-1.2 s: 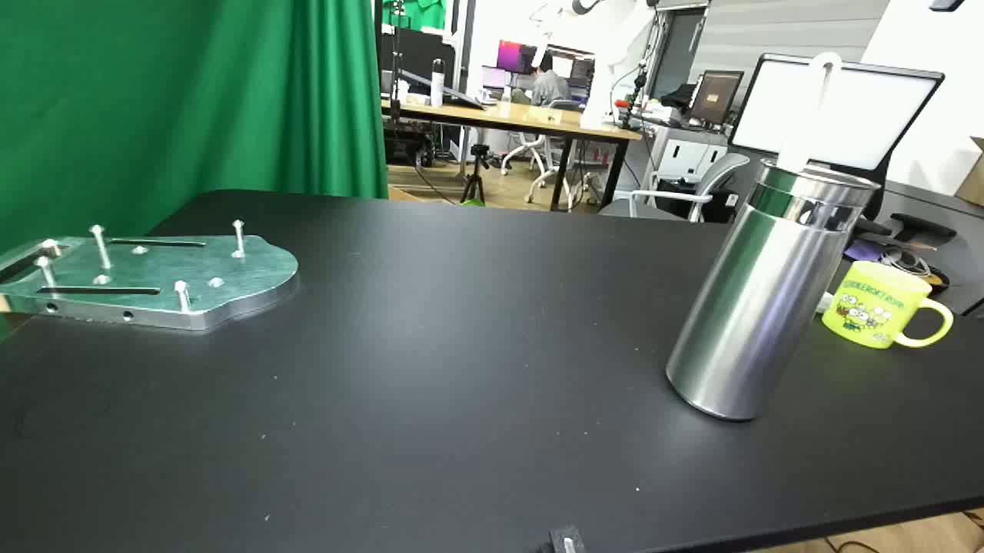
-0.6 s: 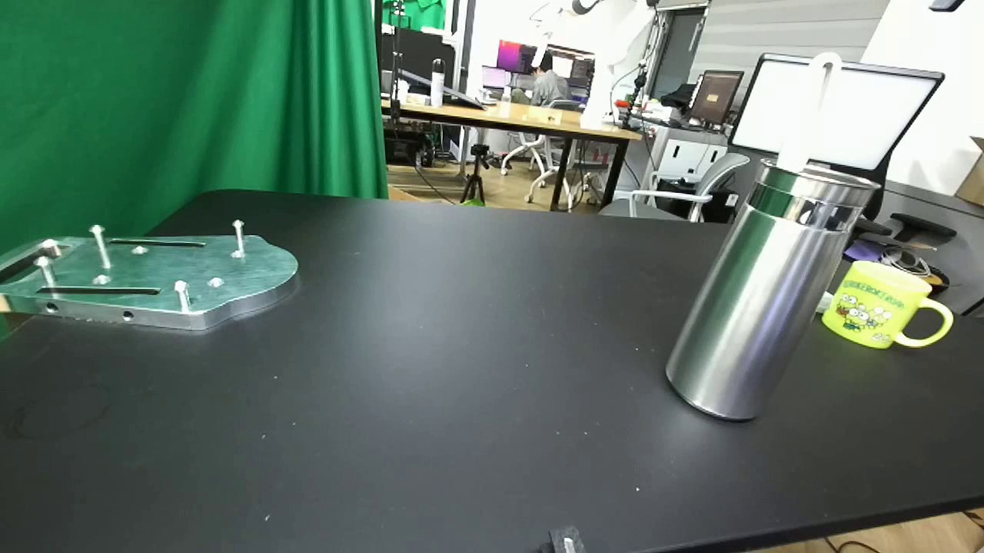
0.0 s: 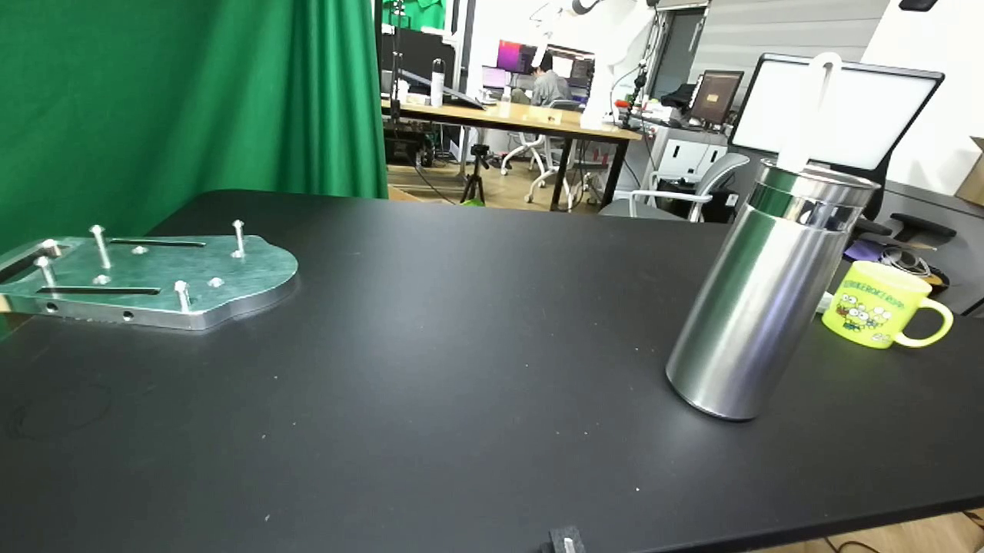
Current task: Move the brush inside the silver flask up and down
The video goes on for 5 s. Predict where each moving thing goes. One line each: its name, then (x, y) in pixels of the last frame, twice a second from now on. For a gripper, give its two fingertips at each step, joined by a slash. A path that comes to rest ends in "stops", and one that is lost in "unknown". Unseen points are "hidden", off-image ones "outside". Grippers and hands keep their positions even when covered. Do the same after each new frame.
silver flask: (766, 292) (766, 292) (766, 292) (766, 292) (766, 292) (766, 292) (761, 291) (743, 285) (725, 280) stops
white bottle brush: (780, 201) (780, 201) (780, 201) (780, 201) (780, 201) (780, 201) (779, 191) (775, 153) (772, 116) (768, 148) (756, 182)
black robot gripper: (915, 9)/(978, 0) (875, 13)/(935, 0) (837, 18)/(894, 0) (816, 26)/(871, 3) (813, 42)/(865, 22) (796, 84)/(839, 72) (791, 101)/(823, 97) (815, 54)/(838, 52) (839, 6)/(853, 6) (821, 17)/(837, 16) (786, 87)/(802, 87)

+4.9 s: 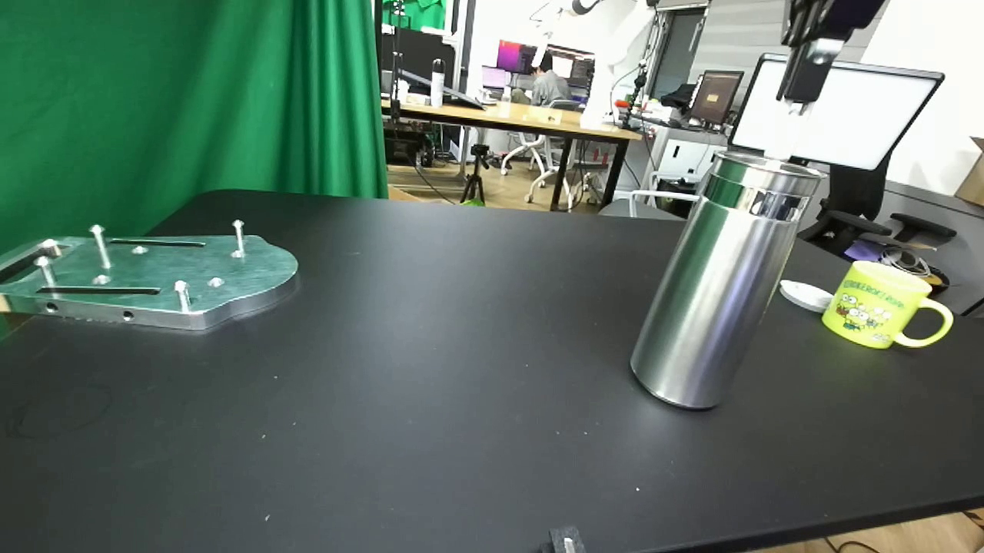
silver flask: (723, 280) (704, 269) (702, 270) (701, 270) (698, 269) (694, 268) (696, 270) (683, 260) stops
white bottle brush: (758, 190) (742, 127) (746, 165) (744, 181) (735, 143) (737, 147) (737, 172) (722, 142) (718, 141) (726, 175) (719, 171)
black robot gripper: (783, 100)/(799, 100) (806, 6)/(820, 6) (792, 61)/(808, 62) (785, 75)/(803, 75) (798, 13)/(815, 12) (796, 36)/(813, 37) (780, 59)/(798, 60) (785, 17)/(802, 17) (782, 28)/(798, 29) (768, 82)/(785, 83) (773, 55)/(790, 55)

